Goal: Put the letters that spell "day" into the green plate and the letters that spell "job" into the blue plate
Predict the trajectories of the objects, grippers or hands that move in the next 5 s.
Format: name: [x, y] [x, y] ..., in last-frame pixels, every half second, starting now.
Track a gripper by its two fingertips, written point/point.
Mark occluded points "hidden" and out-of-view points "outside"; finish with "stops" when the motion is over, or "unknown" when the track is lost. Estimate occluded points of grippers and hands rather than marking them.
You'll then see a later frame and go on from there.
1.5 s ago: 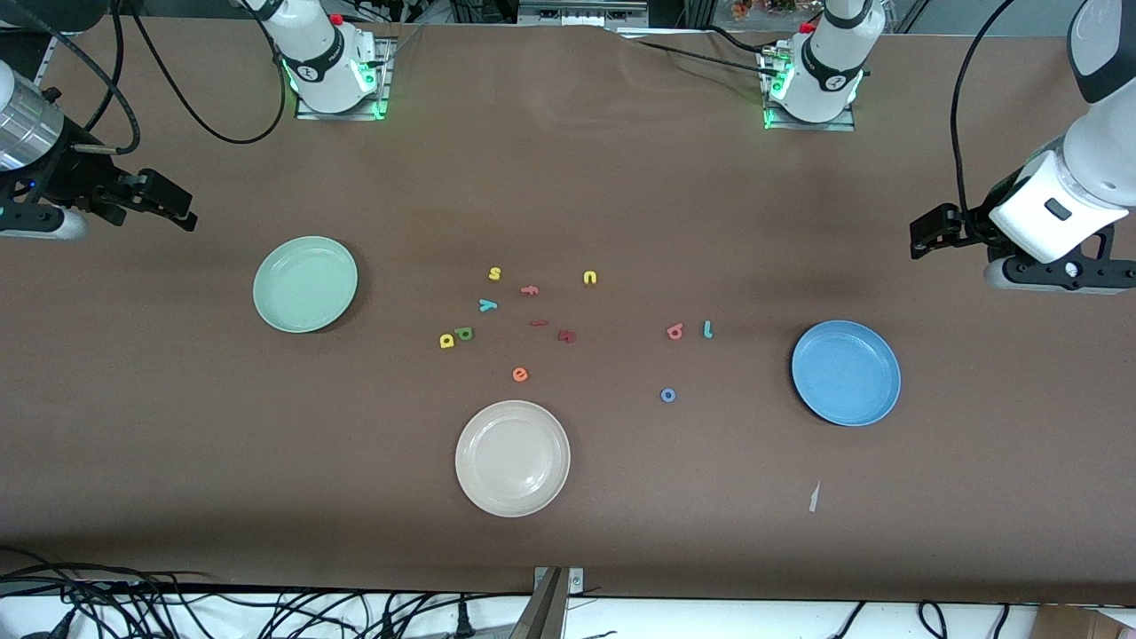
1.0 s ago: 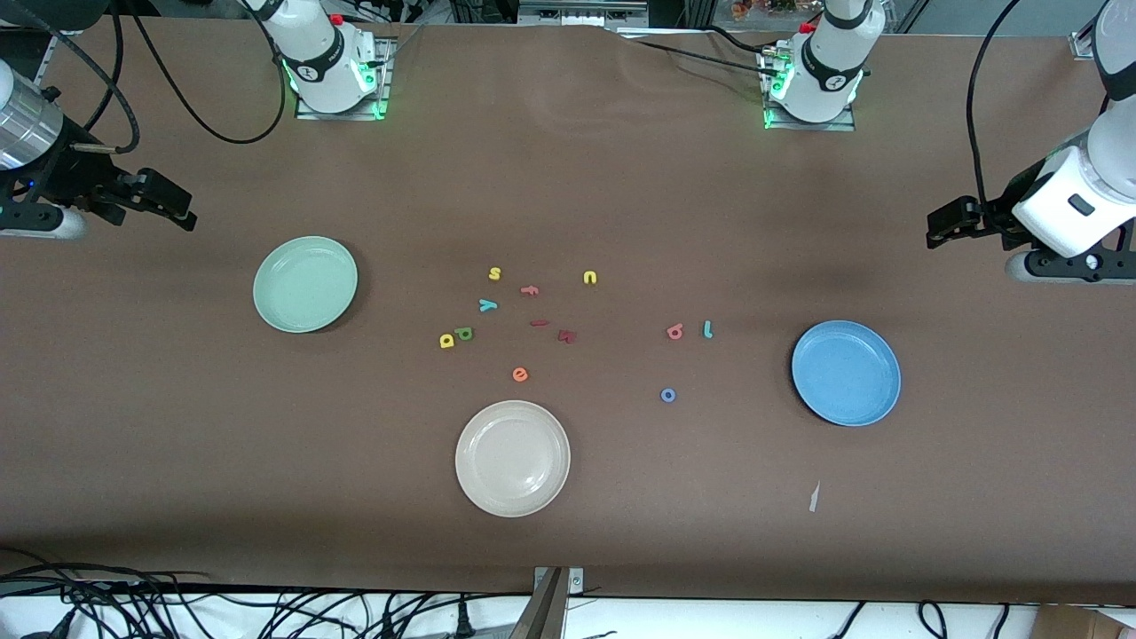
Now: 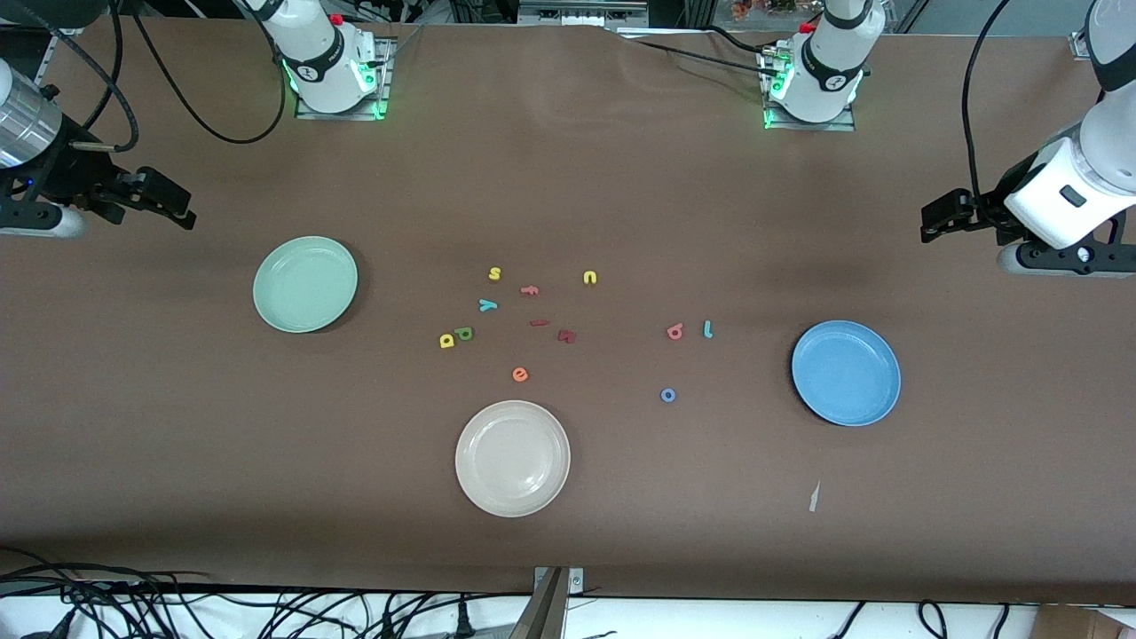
robot's left gripper: [925, 234]/[995, 237] [922, 234]/[992, 237] [922, 234]/[992, 237] [911, 232]/[980, 237] [902, 230]/[972, 236] [897, 229]/[968, 236] [898, 229]/[969, 236] [899, 229]/[970, 236] [898, 229]/[969, 236] [882, 225]/[953, 235] [841, 213]/[911, 229]
robot's right gripper: [125, 220]/[190, 225] [125, 219]/[190, 224] [126, 220]/[190, 225] [126, 220]/[190, 225] [125, 220]/[189, 225] [124, 220]/[189, 225] [123, 220]/[188, 225] [123, 220]/[188, 225] [128, 215]/[192, 220] [186, 209]/[247, 223] [227, 235]/[282, 258]

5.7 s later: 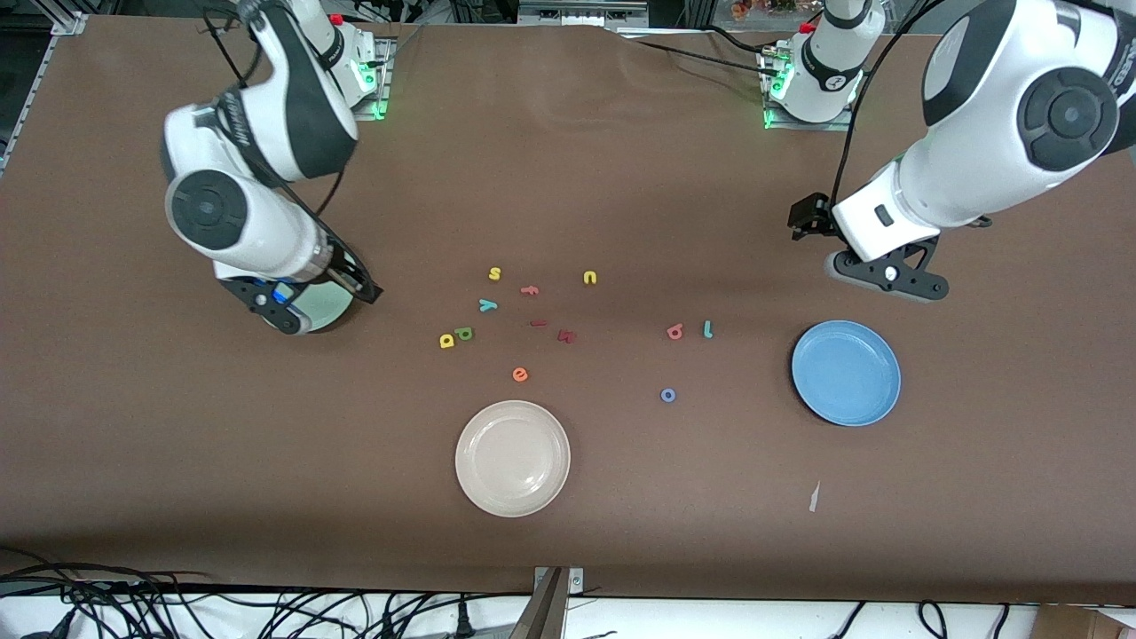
robot's left gripper: [798, 232]/[859, 250] [800, 241]/[860, 258] [755, 289]/[808, 304] [712, 317]/[758, 333] [696, 321]/[739, 333] [692, 322]/[724, 331] [697, 324]/[714, 329] [703, 327]/[708, 328] [793, 345]/[798, 347] [813, 341]/[839, 352] [736, 326]/[770, 337]
robot's right gripper: [328, 255]/[371, 289] [410, 293]/[438, 330] [443, 315]/[463, 349] [456, 319]/[472, 353] [465, 331]/[471, 345] [468, 336]/[473, 348] [424, 316]/[430, 328] [317, 288]/[327, 298] [299, 279]/[309, 287] [293, 266]/[319, 285] [324, 279]/[367, 299]

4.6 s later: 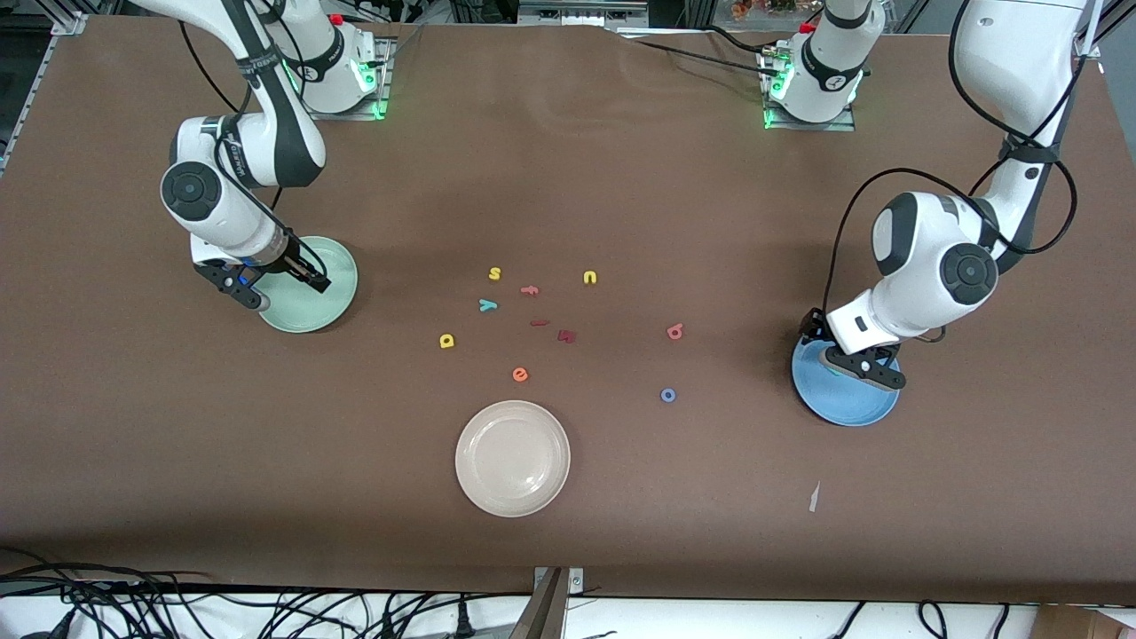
yellow letter a: [446, 341] [446, 341] [446, 341] [446, 341] hidden hidden hidden hidden hidden hidden [280, 286]
pink-red letter b: [675, 330] hidden hidden hidden hidden hidden hidden hidden hidden hidden [820, 389]
robot's left gripper: [806, 340]/[838, 353] [719, 323]/[753, 333] [667, 321]/[699, 330] [657, 322]/[684, 332] [658, 324]/[687, 335] [661, 326]/[683, 335] [667, 330]/[681, 335] [720, 357]/[736, 363] [813, 370]/[832, 379] [769, 358]/[806, 377] [671, 363]/[707, 382]
robot's right gripper: [290, 263]/[321, 286] [336, 284]/[380, 304] [336, 317]/[378, 340] [393, 316]/[421, 345] [432, 324]/[458, 353] [440, 335]/[456, 354] [442, 339]/[451, 350] [349, 315]/[362, 324] [277, 285]/[291, 291] [264, 284]/[306, 298] [349, 281]/[390, 304]

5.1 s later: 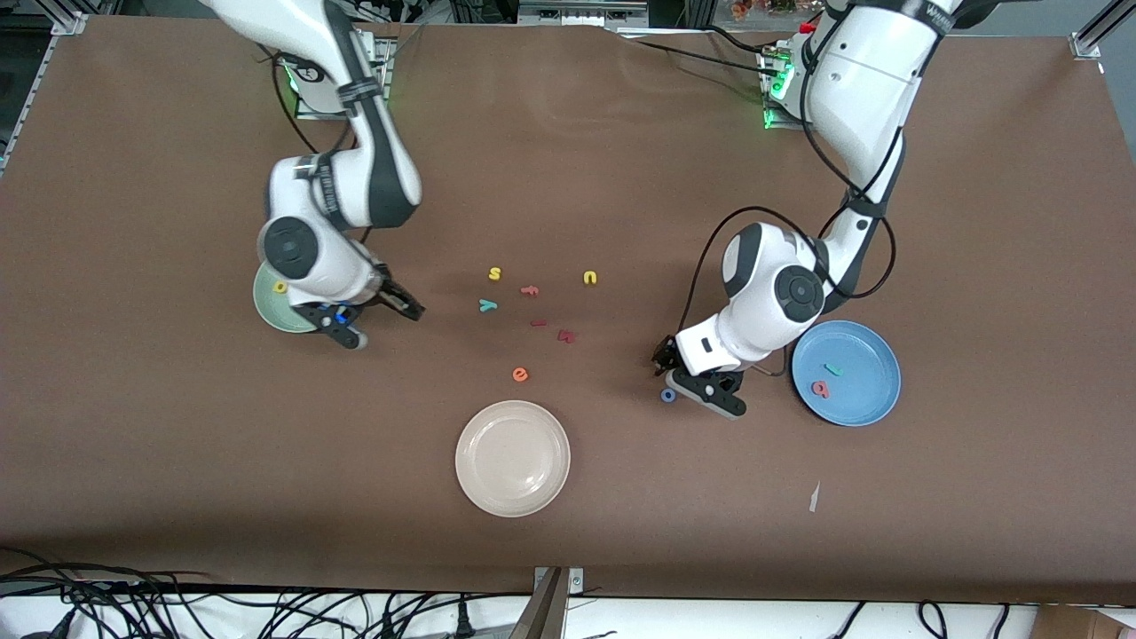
teal letter y: [488, 305] hidden hidden hidden hidden hidden hidden hidden [319, 295] stops
blue letter o: [667, 394] hidden hidden hidden hidden hidden hidden [817, 353] stops
robot's left gripper: [659, 371]/[695, 390] [653, 386]/[686, 404] [650, 386]/[683, 404] [653, 388]/[679, 402] [663, 395]/[676, 402] [769, 388]/[783, 394] [827, 332]/[841, 338] [825, 340]/[853, 350] [836, 323]/[884, 338] [906, 291]/[966, 311] [967, 225]/[1039, 250]
robot's right gripper: [376, 282]/[414, 309] [469, 290]/[496, 324] [472, 294]/[495, 326] [481, 295]/[495, 316] [485, 301]/[490, 309] [464, 304]/[468, 312] [399, 295]/[403, 303] [334, 283]/[341, 290] [301, 268]/[322, 287] [293, 274]/[329, 307] [285, 314]/[329, 339]

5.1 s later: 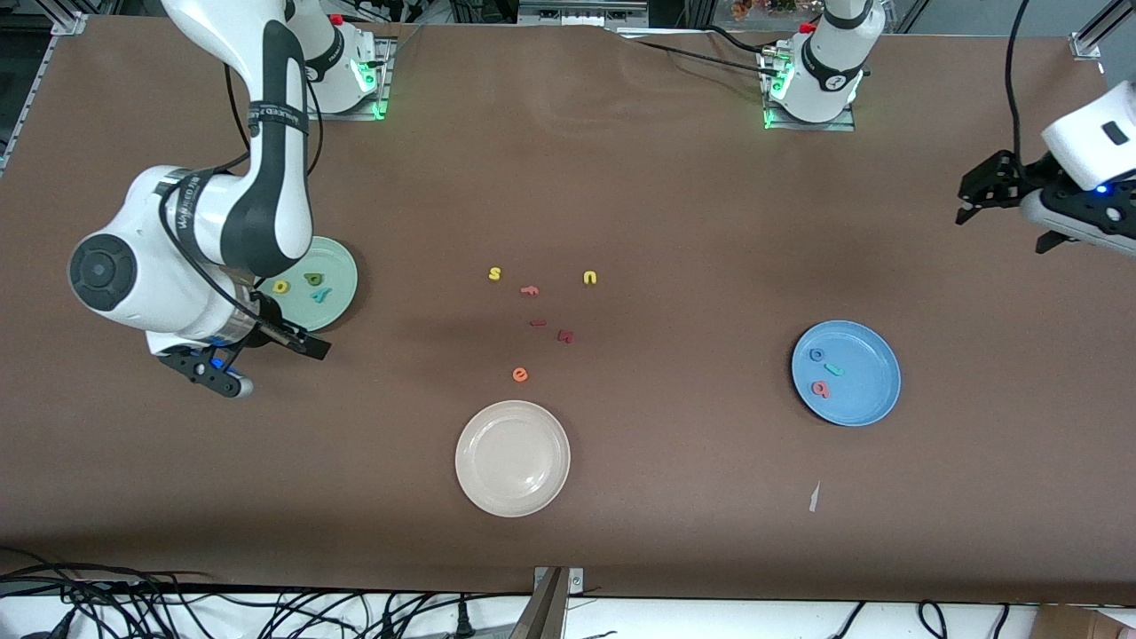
robot's right gripper: [278, 324]/[324, 348] [240, 339]/[291, 355] [213, 317]/[274, 326] [166, 287]/[230, 288] [141, 276]/[207, 274] [109, 240]/[179, 238] [59, 207]/[135, 205] [108, 258]/[175, 258] [84, 250]/[153, 251] [98, 241]/[166, 242] [106, 230]/[174, 227]

